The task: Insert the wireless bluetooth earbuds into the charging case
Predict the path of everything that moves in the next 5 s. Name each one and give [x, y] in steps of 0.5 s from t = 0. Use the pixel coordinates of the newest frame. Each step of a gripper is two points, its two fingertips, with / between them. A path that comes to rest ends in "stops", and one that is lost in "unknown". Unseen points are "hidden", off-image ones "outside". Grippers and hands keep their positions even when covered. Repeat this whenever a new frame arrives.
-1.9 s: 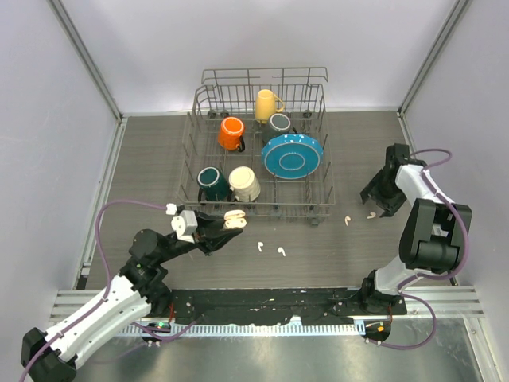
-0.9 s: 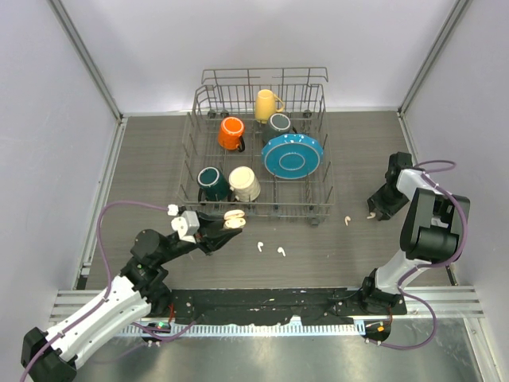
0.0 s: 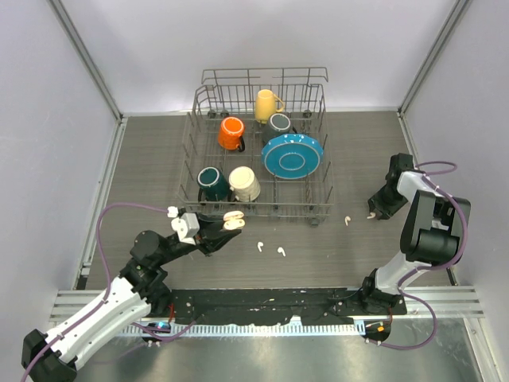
beige earbud: [371, 216] [371, 216] [371, 216] [371, 216] [371, 216] [371, 216] [371, 216] [371, 216] [353, 192] [341, 174] [279, 189]
robot's right gripper: [372, 211]/[379, 218] [371, 211]/[377, 216] [369, 209]/[376, 216] [370, 210]/[376, 216] [370, 210]/[376, 216] [370, 211]/[377, 216] [371, 214]/[376, 218] [373, 216]/[374, 216] [353, 189]/[356, 191] [346, 167]/[350, 168] [284, 179]/[288, 179]

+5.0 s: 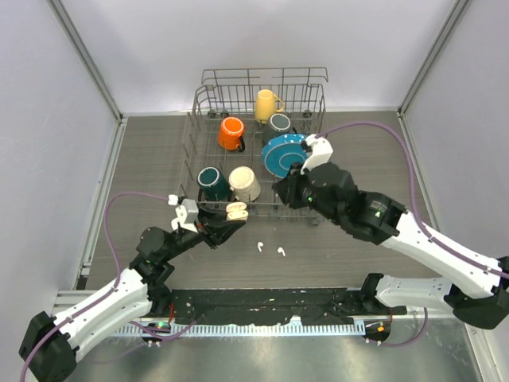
beige earbud: [273, 190] hidden hidden hidden hidden hidden hidden hidden [243, 205] [259, 192] [233, 208]
robot's right gripper: [277, 185]/[280, 184] [261, 187]/[265, 186] [248, 193]/[252, 192] [237, 202]/[241, 201] [237, 203]/[241, 202] [237, 205]/[241, 203] [238, 203]/[242, 201] [239, 203]/[243, 201] [245, 202]/[249, 200] [259, 192]/[263, 190] [235, 205]/[239, 203]

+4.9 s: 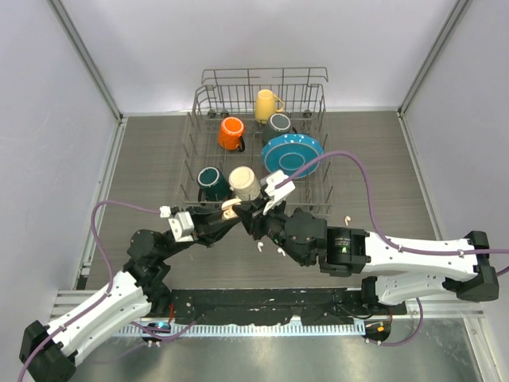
beige charging case: [232, 208] [231, 208] [231, 208] [232, 208] [233, 208] [232, 208] [231, 208] [232, 207] [232, 206] [227, 203] [224, 201]
robot's left gripper: [238, 210]/[241, 217] [237, 210]/[240, 217] [236, 208]/[239, 215] [236, 208]/[239, 214] [237, 209]/[240, 215] [237, 208]/[240, 215] [236, 208]/[239, 215] [236, 209]/[239, 215] [236, 207]/[239, 214] [231, 201]/[235, 208] [230, 202]/[233, 208]
robot's right gripper: [236, 205]/[239, 203] [237, 203]/[241, 200] [236, 201]/[239, 199] [236, 203]/[240, 200] [237, 205]/[240, 202] [235, 207]/[239, 204] [237, 204]/[240, 201] [239, 203]/[243, 200] [238, 210]/[244, 204] [237, 217]/[255, 202] [258, 192]/[261, 191]

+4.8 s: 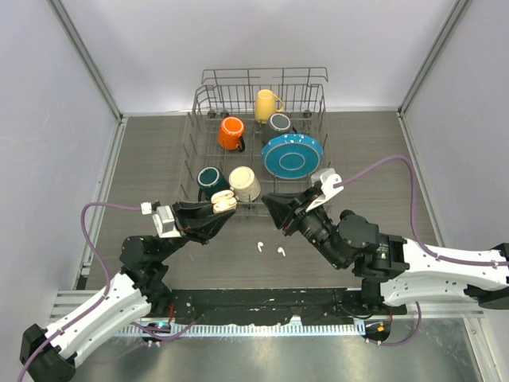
robot's right gripper: [262, 197]/[267, 194] [265, 192]/[268, 191] [271, 182]/[274, 182] [259, 190]/[260, 190] [239, 199]/[240, 198] [233, 201]/[234, 200] [231, 201]/[232, 200] [231, 199]/[233, 197] [233, 193]/[242, 187] [229, 198]/[235, 194] [233, 199]/[240, 195]

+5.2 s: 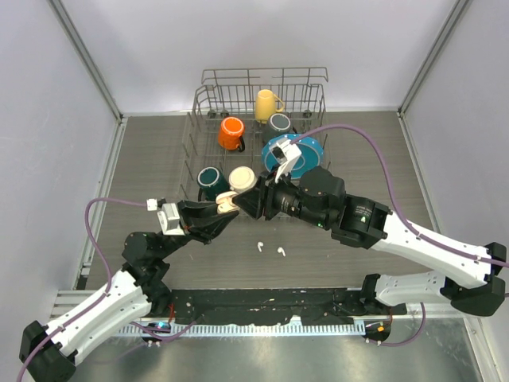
robot's right gripper: [234, 199]/[241, 194] [232, 199]/[237, 196] [236, 201]/[240, 198] [238, 202]/[241, 199] [238, 205]/[249, 193] [283, 177]/[309, 169] [354, 191]/[376, 205] [349, 215]/[362, 225] [345, 215]/[356, 220] stops

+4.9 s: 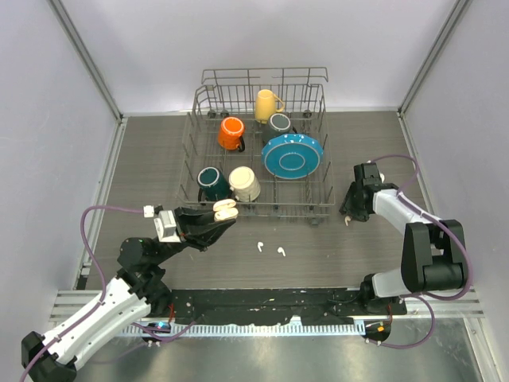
beige earbud: [348, 220] [348, 220] [348, 220] [347, 220] [346, 220] [346, 220] [346, 220] [346, 221] [348, 218] [354, 205] [353, 175]
robot's right gripper: [344, 213]/[353, 217] [344, 216]/[353, 219] [345, 215]/[352, 218] [345, 215]/[352, 218] [346, 216]/[351, 218] [345, 214]/[352, 218] [345, 215]/[352, 218] [346, 216]/[351, 218] [347, 216]/[351, 219] [358, 197]/[362, 200] [358, 164]/[362, 167]

